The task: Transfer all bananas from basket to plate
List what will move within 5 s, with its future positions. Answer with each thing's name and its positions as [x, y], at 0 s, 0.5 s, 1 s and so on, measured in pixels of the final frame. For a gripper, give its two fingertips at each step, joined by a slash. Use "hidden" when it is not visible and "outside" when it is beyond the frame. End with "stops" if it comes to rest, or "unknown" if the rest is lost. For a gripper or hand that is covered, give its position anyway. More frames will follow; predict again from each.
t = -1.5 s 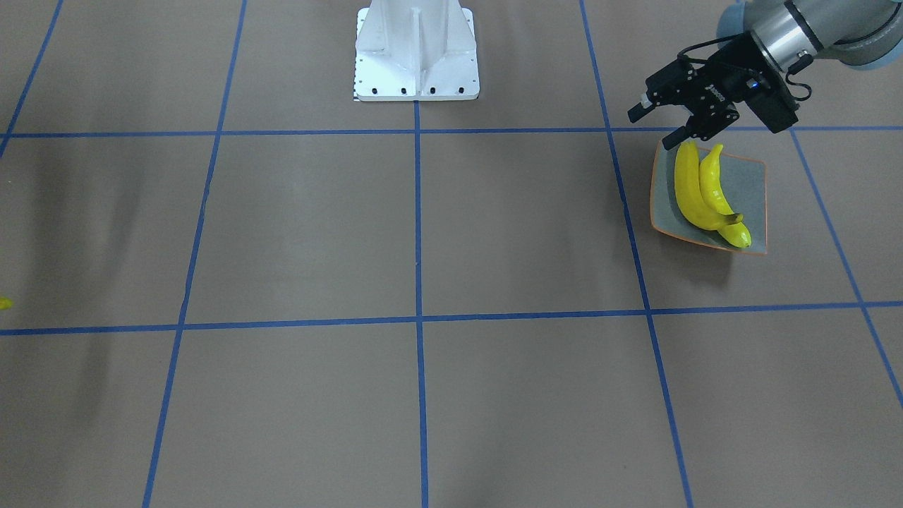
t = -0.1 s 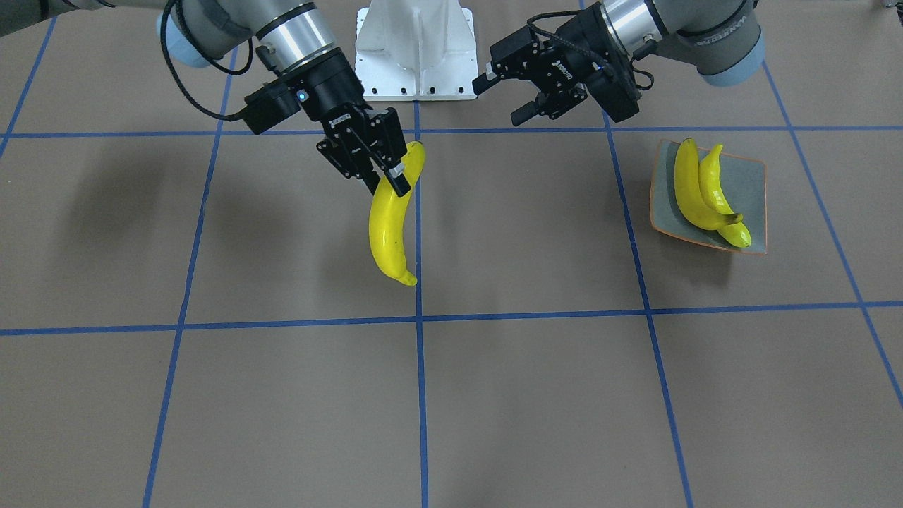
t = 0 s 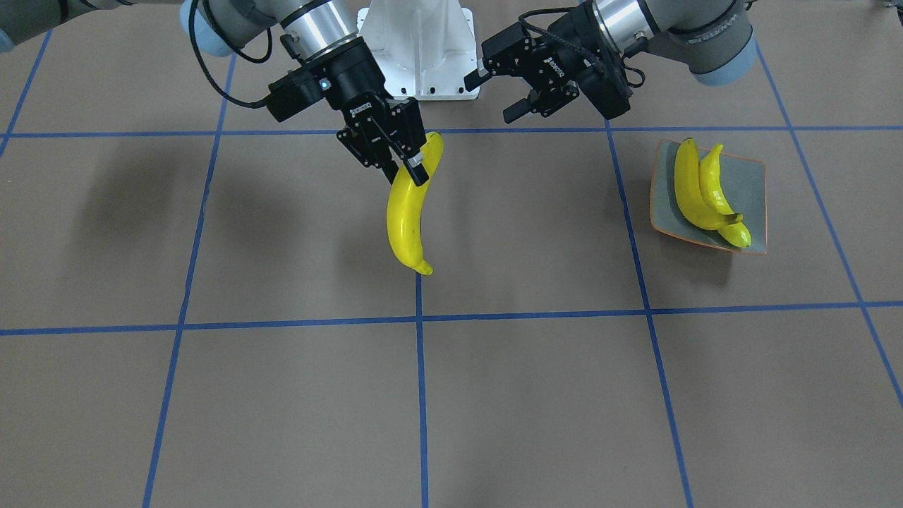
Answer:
yellow banana: [406, 206] [424, 181] [441, 156] [447, 149] [449, 147] [478, 153] [524, 163] [569, 173] [629, 180] [698, 186] [703, 185]
robot's left gripper: [505, 118]/[469, 88] [496, 115]/[460, 83] [495, 114]/[460, 81] [480, 105]/[449, 74] [463, 96]/[441, 74] [459, 96]/[446, 83] [470, 103]/[457, 91] [543, 132]/[530, 123] [642, 141]/[629, 133] [702, 150]/[687, 143] [722, 155]/[686, 141]
robot's right gripper: [418, 188]/[399, 193] [449, 151]/[431, 157] [458, 131]/[441, 137] [460, 128]/[443, 134] [461, 125]/[444, 132] [458, 126]/[441, 133] [450, 93]/[408, 117] [360, 142]/[310, 150] [250, 185]/[193, 185] [140, 194]/[72, 197] [79, 186]/[5, 193]

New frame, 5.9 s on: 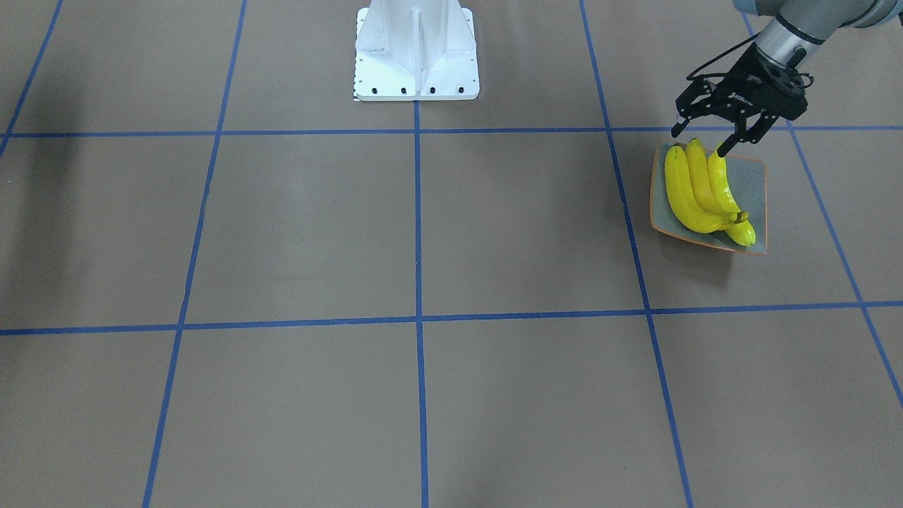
robot's left gripper: [717, 155]/[675, 137] [715, 155]/[672, 136] [713, 155]/[671, 135] [712, 154]/[670, 133] [712, 154]/[670, 133] [711, 155]/[669, 134] [708, 156]/[666, 135] [706, 157]/[664, 135] [706, 158]/[664, 136] [690, 160]/[648, 136] [633, 155]/[594, 125]

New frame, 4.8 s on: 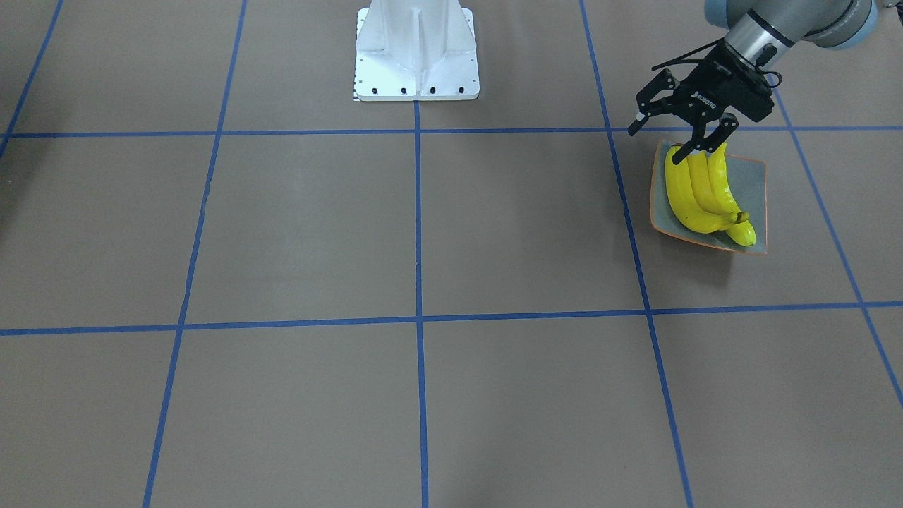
yellow banana: hidden hidden [29, 237] [158, 205] [287, 173] [407, 144] [412, 140] [428, 145] [445, 151] [530, 168] [633, 188]
robot's left gripper: [670, 162]/[630, 135] [564, 139]/[529, 103] [509, 123]/[474, 82] [458, 119]/[422, 76] [446, 120]/[409, 77] [445, 122]/[409, 80] [435, 113]/[402, 74] [421, 102]/[407, 86] [433, 111]/[420, 95] [526, 141]/[512, 130] [624, 162]/[609, 154]
robot's right gripper: outside outside [87, 220]/[71, 228] [285, 198]/[268, 207] [380, 156]/[362, 163] [423, 120]/[404, 128] [428, 116]/[409, 125] [428, 119]/[408, 129] [426, 106]/[382, 130] [350, 148]/[300, 162] [250, 189]/[193, 195]

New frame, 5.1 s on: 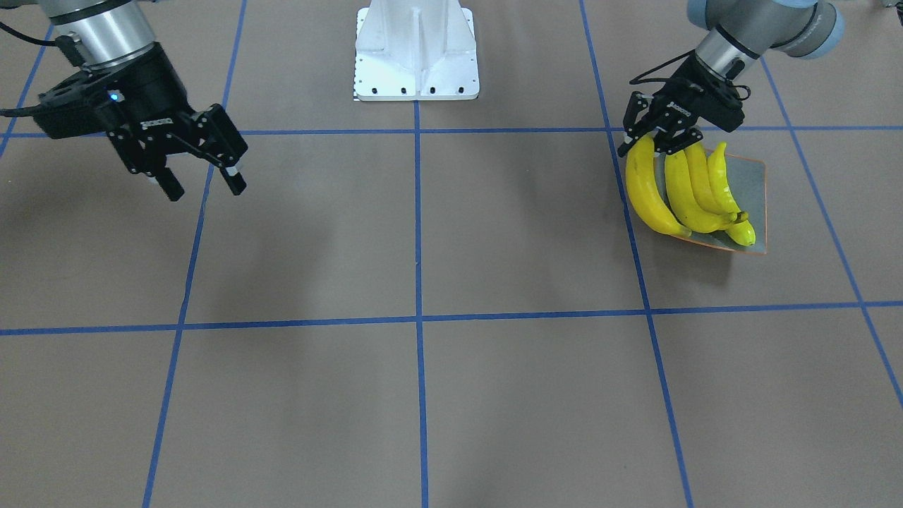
yellow banana: [646, 190] [695, 188] stops
robot's left gripper: [635, 164]/[620, 156] [691, 165]/[675, 159] [712, 169]/[670, 154] [720, 167]/[676, 151] [827, 164]/[774, 148] outside/[877, 131] outside/[895, 122] stops
robot's right gripper: [236, 192]/[179, 198] [150, 201]/[86, 207] [141, 201]/[76, 207] [108, 200]/[41, 207] [8, 191]/outside outside outside outside stops

